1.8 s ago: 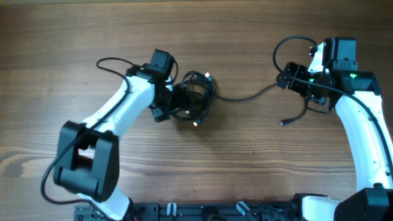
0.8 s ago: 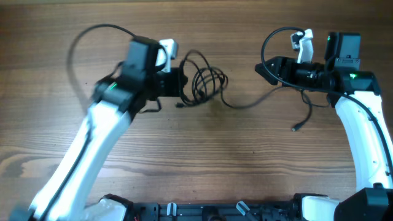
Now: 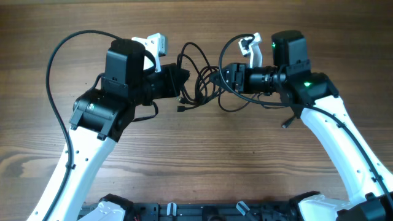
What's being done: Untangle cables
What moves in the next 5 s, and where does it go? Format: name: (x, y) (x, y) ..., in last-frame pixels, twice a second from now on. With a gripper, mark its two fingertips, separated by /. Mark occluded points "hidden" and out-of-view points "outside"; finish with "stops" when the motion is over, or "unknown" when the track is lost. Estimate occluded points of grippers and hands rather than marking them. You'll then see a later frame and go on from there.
black cable with gold plug: (199, 79) (197, 79) (194, 78) (192, 72) (222, 57) (234, 54) (231, 57) (215, 66) (199, 74) (207, 81) (215, 77)
black cable: (239, 95) (237, 95) (231, 92) (223, 82) (258, 60) (273, 60) (271, 67) (256, 79) (241, 90) (240, 99) (240, 104)
black cable: (204, 86) (201, 85) (197, 83) (194, 74) (234, 55) (249, 53) (245, 59) (226, 72) (206, 86) (211, 95) (218, 97)
robot's left gripper: (187, 73)/(187, 73) (187, 74)/(187, 74) (186, 75)/(186, 75) (186, 76)/(186, 75) (172, 78)/(172, 78) (158, 79)/(158, 79) (163, 79)/(164, 79) (165, 73)/(165, 73) (171, 72)/(171, 72) (191, 68)/(191, 68) (199, 62)/(199, 62)
robot's right gripper: (211, 78)/(222, 79) (196, 87)/(207, 89) (187, 72)/(197, 74) (187, 61)/(187, 61) (259, 33)/(259, 33) (290, 31)/(290, 31) (287, 31)/(287, 31) (256, 62)/(257, 65) (264, 72)/(275, 80) (270, 61)/(285, 67) (224, 67)/(241, 63)

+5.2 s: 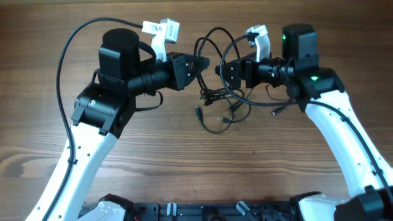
black cable with gold plug: (218, 75) (222, 75) (231, 68) (239, 61) (216, 84) (212, 89) (212, 89) (208, 71) (207, 57) (229, 50) (257, 47)
black cable: (239, 106) (251, 107) (239, 114) (228, 117) (227, 116) (227, 115) (227, 115) (228, 108) (229, 102) (240, 98) (254, 93)
black cable: (221, 98) (230, 112) (207, 121) (196, 120) (196, 118) (196, 118) (196, 118) (200, 102) (208, 89) (230, 81) (252, 75)
robot's left gripper: (207, 61)/(207, 61) (190, 75)/(190, 75) (177, 56)/(177, 56) (140, 3)/(140, 3) (182, 67)/(188, 67) (185, 86)/(196, 85) (191, 85)/(191, 85) (201, 17)/(201, 17) (222, 5)/(222, 5) (179, 35)/(203, 21) (203, 56)/(225, 58)
robot's right gripper: (216, 69)/(233, 62) (245, 33)/(245, 33) (266, 33)/(266, 33) (302, 20)/(303, 21) (287, 45)/(311, 59) (287, 48)/(312, 60) (286, 47)/(312, 59) (236, 56)/(252, 47) (209, 40)/(220, 32) outside outside

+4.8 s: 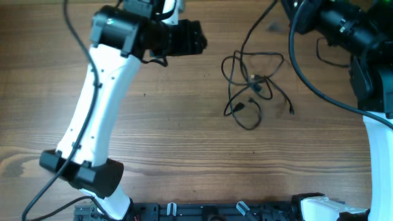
black cable with gold plug: (258, 43) (255, 52) (254, 52) (260, 37) hidden (372, 66) (365, 60) (358, 53) (356, 50) stops
black cable: (253, 91) (255, 95) (254, 95) (256, 99) (236, 90) (226, 86) (218, 84) (209, 81) (187, 74) (184, 75) (196, 56)
black cable: (252, 74) (253, 76) (253, 76) (246, 72) (221, 71) (214, 70) (202, 68) (187, 65) (167, 56) (165, 56) (168, 51)
robot's left gripper: (182, 46)/(207, 43) (212, 63)/(228, 71) (220, 62)/(229, 79) (229, 68)/(230, 68) (178, 69)/(178, 69) (175, 72)/(175, 73) (182, 70)/(182, 70) (176, 26)/(176, 26) (132, 9)/(132, 9) (130, 9)/(131, 9) (130, 13)/(130, 13)
robot's right gripper: outside outside outside outside outside outside (365, 15)/(381, 37) (283, 20)/(300, 26) (203, 74)/(224, 64) (171, 80)/(185, 75) (172, 84)/(172, 84)

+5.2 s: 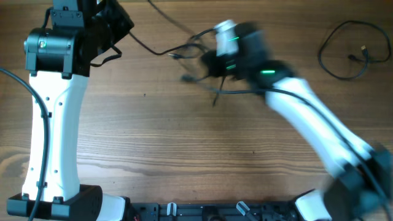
black cable: (200, 49) (287, 32) (375, 71) (371, 78) (359, 79) stops
black cable: (169, 49) (139, 65) (103, 78) (161, 77) (195, 83) (176, 95) (175, 95) (176, 95) (182, 95) (230, 79) (332, 78)
robot's left gripper: (123, 20)/(123, 20) (81, 42)/(81, 42) (69, 45)/(69, 45) (167, 37)/(167, 37) (174, 54)/(208, 49) (134, 44)/(166, 30) (85, 54)/(114, 33) (85, 55)/(114, 34) (85, 57)/(114, 36) (85, 58)/(114, 37) (114, 53)/(146, 37)
robot's right gripper: (204, 56)/(205, 56) outside outside (371, 33)/(385, 55) (267, 38)/(284, 44) (205, 62)/(224, 57) (147, 127)/(158, 107) (147, 139)/(152, 125) (149, 130)/(149, 129) (221, 47)/(222, 47) outside

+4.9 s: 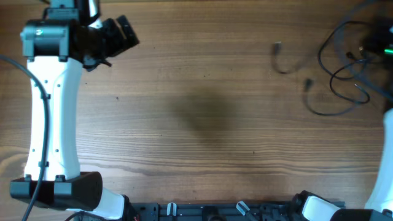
black cable: (329, 77) (355, 87) stops
robot's left gripper: (107, 54)/(138, 37) (134, 50)/(167, 38) (134, 53)/(167, 42) (134, 54)/(167, 42) (134, 53)/(167, 42) (133, 54)/(167, 42) (123, 53)/(158, 43) (90, 74)/(126, 66) (95, 108)/(127, 105) (105, 118)/(136, 116) (105, 118)/(136, 116)
robot's right gripper: (386, 17)/(386, 17) (392, 18)/outside (275, 66)/(302, 64) (274, 86)/(309, 73) (277, 115)/(313, 106) (274, 117)/(308, 109) stops

